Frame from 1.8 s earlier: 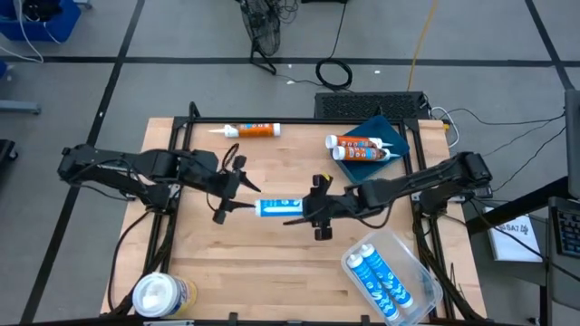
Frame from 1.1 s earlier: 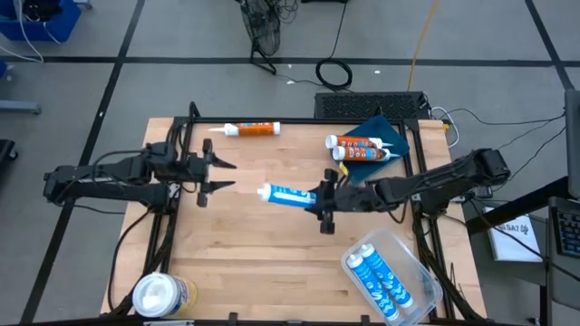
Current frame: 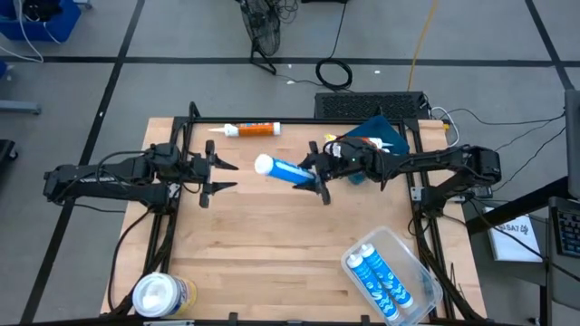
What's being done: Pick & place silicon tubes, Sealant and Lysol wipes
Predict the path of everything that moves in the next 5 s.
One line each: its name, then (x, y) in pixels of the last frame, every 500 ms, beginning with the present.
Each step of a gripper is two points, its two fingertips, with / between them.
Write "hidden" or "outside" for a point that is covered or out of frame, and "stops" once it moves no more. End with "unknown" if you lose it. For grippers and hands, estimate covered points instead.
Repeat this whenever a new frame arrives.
blue sealant tube: (287, 172) (293, 181) (299, 190) (311, 205) (352, 238) (381, 246) (389, 266) (390, 273) stops
robot's right gripper: (290, 184)/(288, 171) (327, 233)/(314, 224) (292, 202)/(289, 189) (319, 228)/(323, 215) (358, 258)/(364, 250) (388, 277)/(399, 273) (380, 283)/(400, 274) (364, 276)/(381, 264) (336, 272)/(344, 246) (311, 243)/(318, 218) (294, 207)/(295, 183)

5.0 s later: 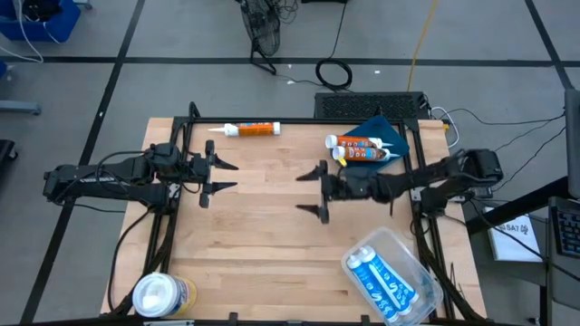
orange silicone tube: (249, 129) (249, 129) (249, 129) (249, 129) (249, 129) (248, 136) (247, 149) (247, 164) (249, 176) (249, 181) (246, 182)
robot's left gripper: (240, 169)/(239, 183) (240, 167)/(239, 181) (259, 172)/(259, 185) (244, 129)/(252, 139) (242, 114)/(252, 123) (246, 141)/(251, 150) (253, 134)/(255, 145) (250, 152)/(252, 162) (250, 175)/(249, 185) (251, 179)/(251, 191) (248, 179)/(251, 192)
robot's right gripper: (294, 205)/(295, 181) (295, 191)/(295, 168) (296, 195)/(296, 172) stops

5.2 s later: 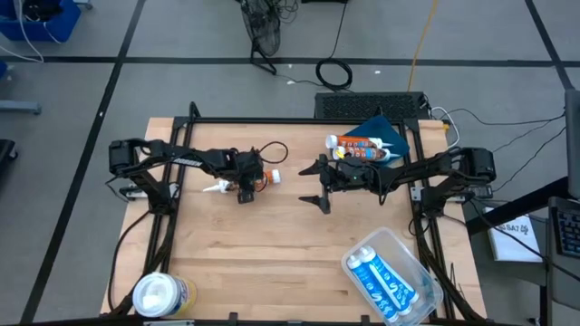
orange silicone tube: (246, 182) (241, 174) (250, 178) (255, 181) (255, 183) (260, 183) (294, 170) (343, 129) (369, 136) (372, 136) (365, 146)
orange silicone tube: (356, 142) (356, 142) (356, 142) (356, 142) (356, 142) (356, 142) (356, 142) (356, 142) (356, 143) (356, 144) (352, 161)
orange silicone tube: (363, 154) (363, 154) (363, 154) (363, 154) (363, 154) (363, 154) (363, 154) (363, 154) (364, 155) (364, 156) (372, 174)
robot's left gripper: (251, 179)/(252, 191) (249, 167)/(249, 178) (259, 171)/(258, 183) (263, 176)/(262, 188) (265, 183)/(263, 195) (267, 182)/(265, 194) (273, 184)/(268, 205) (264, 181)/(260, 195) stops
robot's right gripper: (297, 195)/(297, 173) (295, 189)/(297, 167) (287, 188)/(289, 165) (278, 199)/(277, 176) (276, 200)/(275, 180) (277, 195)/(276, 183) (298, 180)/(298, 167) (361, 142)/(367, 131) (385, 151)/(391, 141) (394, 155)/(400, 145) (391, 156)/(393, 146)

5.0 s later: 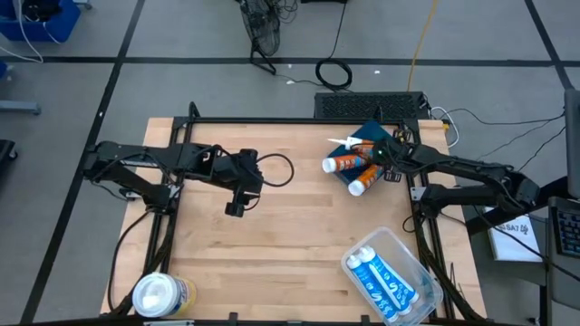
orange silicone tube: (365, 146) (362, 134) (355, 148) (351, 156) (355, 158) (360, 163) (361, 163) (361, 162) (363, 161) (365, 159) (366, 158)
robot's left gripper: (263, 181)/(260, 195) (263, 181)/(260, 195) (263, 176)/(261, 190) (263, 173)/(261, 187) (263, 173)/(261, 188) (263, 174)/(260, 188) (246, 162)/(245, 177) (226, 166)/(226, 179) (226, 168)/(227, 181) (228, 170)/(230, 182) (230, 172)/(232, 184)
robot's right gripper: (391, 156)/(393, 146) (384, 146)/(389, 135) (372, 157)/(372, 145) (372, 160)/(371, 149) (371, 161)/(376, 141) (366, 139)/(380, 121) (365, 161)/(367, 139) (367, 165)/(370, 142) (375, 171)/(376, 148) (375, 174)/(376, 152) (371, 176)/(372, 155)

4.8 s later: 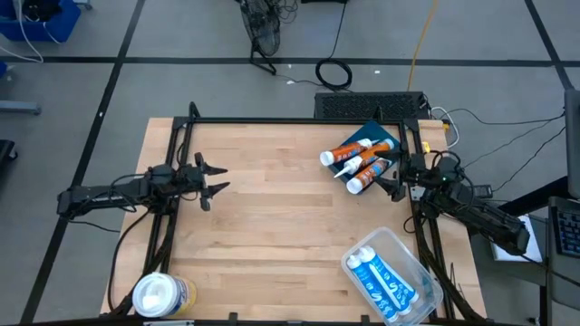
robot's right gripper: (374, 175)/(375, 152) (369, 177)/(371, 156) (368, 164)/(376, 145) stops

